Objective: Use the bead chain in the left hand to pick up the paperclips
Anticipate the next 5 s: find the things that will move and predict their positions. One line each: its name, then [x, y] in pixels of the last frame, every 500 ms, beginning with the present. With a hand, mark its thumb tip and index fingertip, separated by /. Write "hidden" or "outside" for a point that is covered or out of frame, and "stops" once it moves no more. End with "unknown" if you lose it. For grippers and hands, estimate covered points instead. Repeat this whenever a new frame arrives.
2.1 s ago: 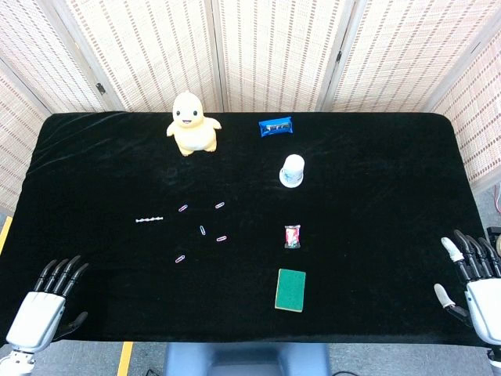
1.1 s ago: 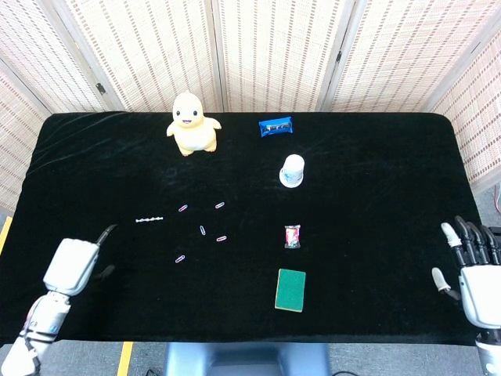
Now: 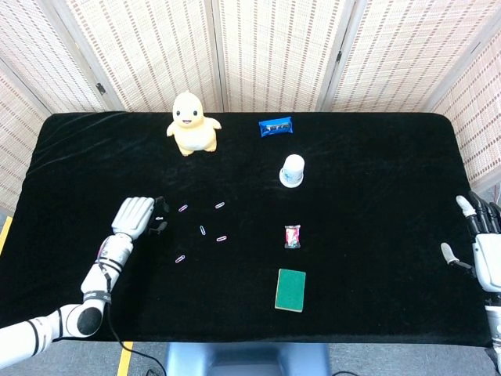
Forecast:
silver bead chain: [149, 219] [149, 219] [149, 219] [149, 219] [149, 219] [148, 218] [147, 211] [153, 212] [164, 220] [176, 238] [177, 246]
left hand: [165, 223]/[167, 209] [168, 220]/[171, 208] [167, 223]/[169, 211] [162, 223]/[163, 213] [157, 223]/[158, 214] [154, 221]/[155, 213] [151, 214]/[153, 205] [155, 214]/[157, 206] [167, 222]/[168, 214] [177, 240]/[179, 233] [179, 249]/[180, 241]
right hand: [443, 244]/[458, 197] [453, 240]/[472, 193] [455, 242]/[473, 197] [447, 246]/[461, 201] [443, 247]/[455, 201] [443, 245]/[455, 201] [443, 243]/[455, 199] [442, 242]/[455, 198] [440, 239]/[452, 194] [444, 243]/[460, 197] [444, 246]/[459, 200]

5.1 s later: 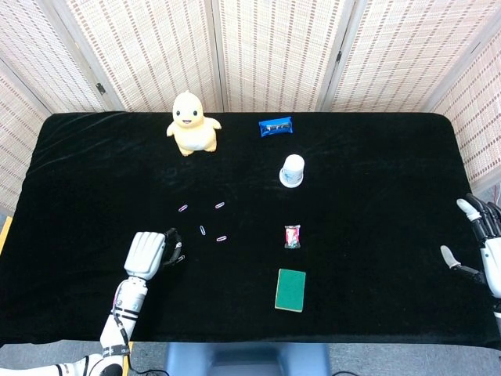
silver bead chain: [177, 248] [177, 252] [180, 252] [184, 237] [199, 231] [210, 227] [208, 224] [206, 225] [220, 232] [230, 233] [222, 224]
pink paperclip: [180, 258] [180, 258] [181, 255] [186, 241] [200, 236] [210, 234] [209, 231] [207, 231] [221, 239] [231, 240] [224, 232]
blue paperclip: [202, 230] [202, 230] [202, 230] [202, 230] [202, 230] [202, 230] [202, 230] [207, 233] [220, 241] [230, 242] [223, 233]
left hand: [179, 250]/[179, 242] [178, 255]/[179, 246] [180, 255]/[181, 247] [185, 239]/[186, 231] [199, 233]/[201, 225] [210, 230]/[211, 222] [208, 227]/[210, 218] [205, 226]/[207, 218] [218, 234]/[220, 225] [228, 235]/[231, 226] [221, 226]/[224, 217]
right hand: [443, 247]/[459, 201] [445, 251]/[463, 204] [448, 254]/[469, 207] [459, 249]/[484, 202] [473, 246]/[496, 200] [483, 246]/[499, 202] [485, 248]/[499, 204] [483, 248]/[499, 204] [487, 248]/[499, 204] [493, 249]/[499, 205] outside

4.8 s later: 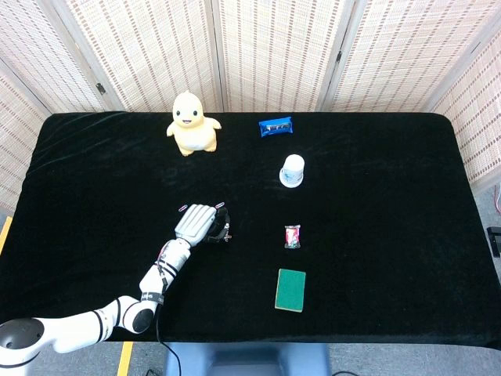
silver bead chain: [226, 229] [216, 217] [197, 191] [187, 196] [181, 197] [178, 198] [171, 197] [158, 212] [142, 230] [134, 238] [128, 251]
pink paperclip: [228, 237] [218, 225] [199, 200] [189, 204] [183, 206] [180, 207] [173, 205] [162, 218] [147, 234] [143, 239] [145, 247]
blue paperclip: [226, 238] [217, 226] [199, 201] [189, 206] [183, 207] [181, 208] [174, 206] [162, 219] [147, 236] [143, 240] [142, 248]
pink paperclip: [227, 237] [218, 225] [200, 200] [190, 205] [184, 206] [181, 206] [175, 204] [163, 218] [148, 234] [145, 239] [147, 246]
pink paperclip: [183, 208] hidden [183, 208] [183, 208] [179, 208] [176, 209] [170, 206] [159, 220] [144, 237] [142, 241] [146, 246]
left hand: [225, 230]/[228, 222] [215, 219]/[217, 210] [196, 192]/[198, 183] [186, 197]/[187, 188] [178, 197]/[180, 189] [176, 199]/[177, 190] [168, 199]/[169, 189] [155, 216]/[157, 206] [139, 233]/[139, 223] [127, 233]/[122, 210] [115, 234]/[104, 190]
right hand: outside outside outside [489, 248]/[499, 204] [484, 246]/[499, 202] [482, 246]/[499, 202] [478, 245]/[499, 200] [470, 245]/[497, 200] [458, 247]/[484, 202] [453, 248]/[477, 202] [452, 248]/[474, 201]

